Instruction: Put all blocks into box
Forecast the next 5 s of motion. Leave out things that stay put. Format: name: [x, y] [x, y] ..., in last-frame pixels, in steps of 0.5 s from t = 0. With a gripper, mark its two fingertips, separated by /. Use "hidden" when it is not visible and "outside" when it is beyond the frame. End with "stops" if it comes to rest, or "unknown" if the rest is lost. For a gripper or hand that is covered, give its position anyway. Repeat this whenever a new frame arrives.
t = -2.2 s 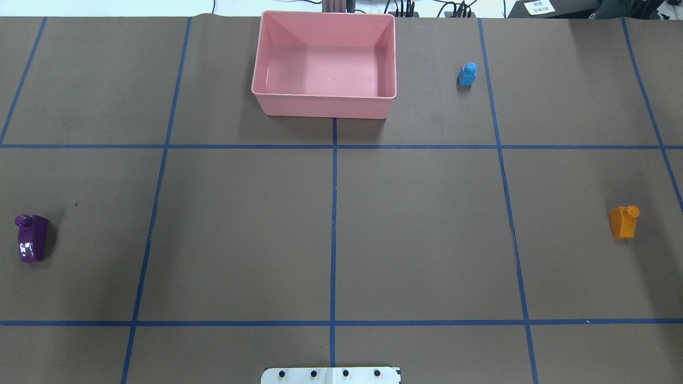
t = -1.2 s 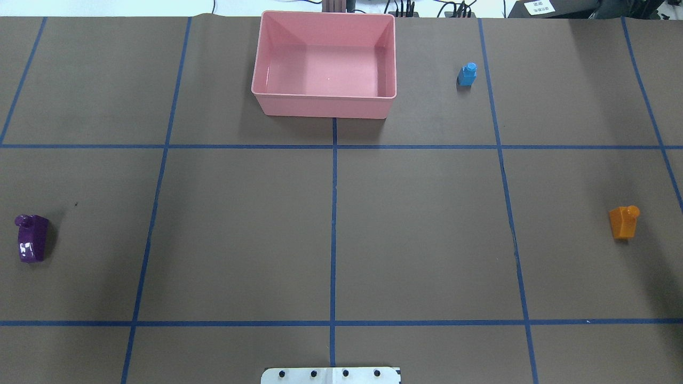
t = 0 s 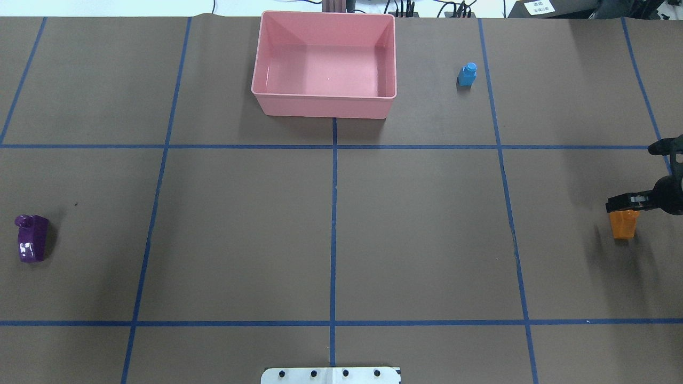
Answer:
orange block: [624, 222] [623, 224] [604, 197] [553, 141] [468, 71] [396, 49] [367, 61] [362, 83] stops
robot's left gripper: outside outside outside outside outside outside outside outside [6, 158]/[38, 171] outside/[37, 218] [6, 224]/[42, 233]
robot's right gripper: [606, 207]/[643, 205] [613, 213]/[627, 212] [603, 204]/[617, 203] [555, 136]/[568, 135] [459, 57]/[473, 59] [381, 35]/[395, 37] [356, 55]/[373, 57] [349, 53]/[386, 61] [378, 22]/[417, 32] [406, 2]/[448, 11] outside/[462, 7]

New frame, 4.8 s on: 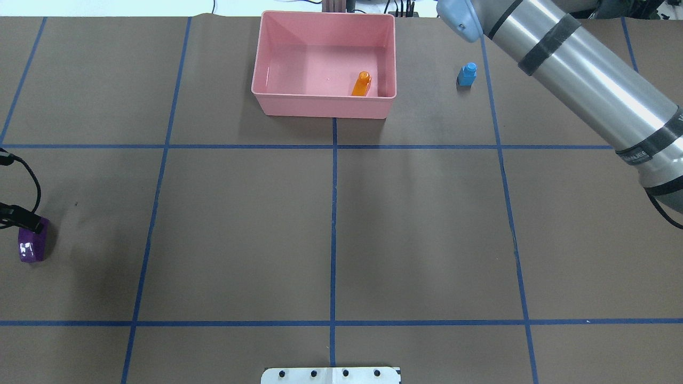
purple block: [32, 238] [33, 237] [39, 229] [93, 166] [173, 82] [250, 41] [292, 44] [294, 79] [295, 83] [295, 83] hidden
robot's left gripper: [3, 221]/[40, 229] [14, 229]/[41, 235] [31, 225]/[45, 229] [81, 162]/[95, 166] [171, 67]/[186, 68] [247, 20]/[263, 20] [286, 48]/[301, 49] [281, 50]/[315, 52] [282, 46]/[322, 49] stops
robot's right gripper: outside/[458, 8] [420, 0]/[464, 8] [424, 2]/[467, 10] [455, 6]/[498, 9] [493, 17]/[535, 17] [497, 38]/[536, 37] [491, 49]/[529, 47] [487, 57]/[525, 55] [471, 73]/[506, 72] [455, 71]/[489, 72] [456, 82]/[475, 82]

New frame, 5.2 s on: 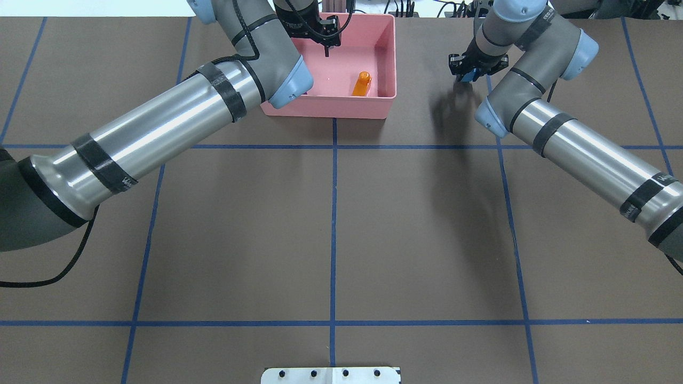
small blue block: [467, 73] [441, 20] [392, 5] [378, 34] [375, 66] stops
robot's left gripper: [286, 51]/[325, 54] [281, 54]/[320, 57] [268, 52]/[307, 58] [236, 60]/[274, 65] [145, 120]/[182, 128] [67, 224]/[105, 238] [19, 324]/[53, 351] outside outside outside outside
robot's right gripper: [458, 77]/[471, 77] [432, 25]/[445, 28] [381, 3]/[394, 9] [366, 5]/[398, 19] outside/[424, 7] [435, 8]/[478, 18] [478, 24]/[523, 32] [483, 25]/[529, 32] [484, 24]/[530, 32] [482, 24]/[528, 32] [477, 26]/[523, 33]

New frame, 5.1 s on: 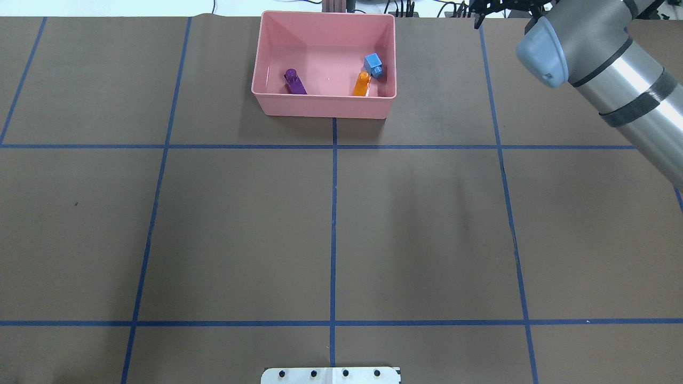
long blue block: hidden hidden hidden hidden [81, 357] [163, 266] [237, 172] [305, 84] [322, 49] [332, 66] [338, 76]
robot's left gripper: outside outside outside outside [76, 356]/[91, 364] [160, 270]/[176, 272] [243, 167]/[260, 166] [300, 76]/[317, 74] [309, 45]/[326, 42] [303, 46]/[334, 42] [283, 52]/[325, 50]
robot's right gripper: [477, 27]/[523, 34] [476, 28]/[521, 35] [475, 29]/[521, 36] [476, 31]/[522, 37] [487, 36]/[532, 41] [532, 63]/[578, 62] [609, 108]/[655, 100] [678, 149]/outside outside outside outside

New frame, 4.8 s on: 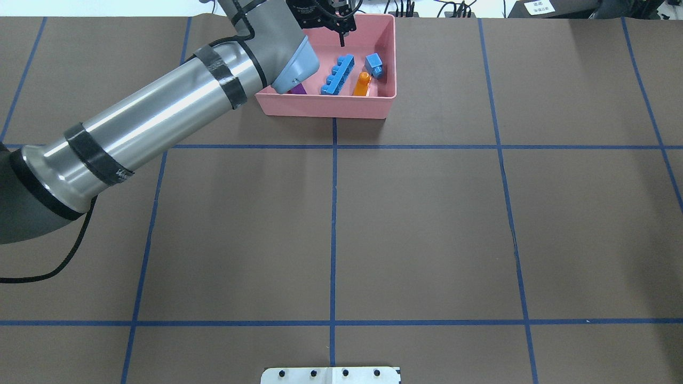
robot's left gripper: [297, 49]/[339, 45] [239, 49]/[281, 56] [143, 53]/[181, 71] [131, 52]/[169, 72] [129, 55]/[167, 75] [129, 56]/[167, 76] [128, 56]/[166, 76] [105, 75]/[144, 95] [62, 62]/[102, 81] outside/[14, 82] outside
robot's right gripper: outside outside outside outside outside outside outside outside outside outside [616, 71]/[632, 70]

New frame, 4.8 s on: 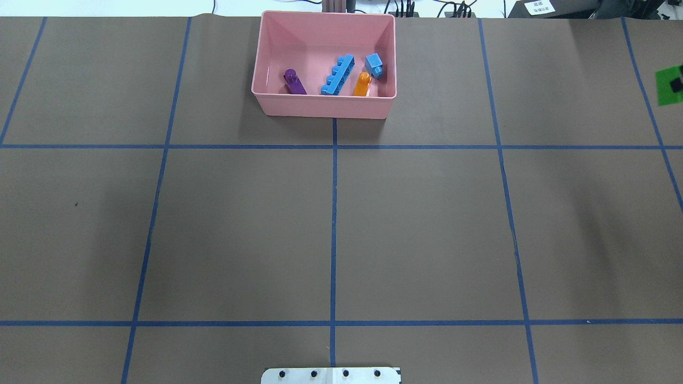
green block: [672, 85] [534, 47] [426, 23] [362, 14] [322, 36] hidden [308, 71] stops
robot's right gripper: [671, 89]/outside [529, 48]/[546, 49] [418, 20]/[434, 21] [355, 21]/[370, 23] [307, 40]/[327, 44] [291, 38]/[330, 46] [363, 16]/[405, 18] [496, 17]/[537, 14] [640, 59]/[681, 54] outside outside

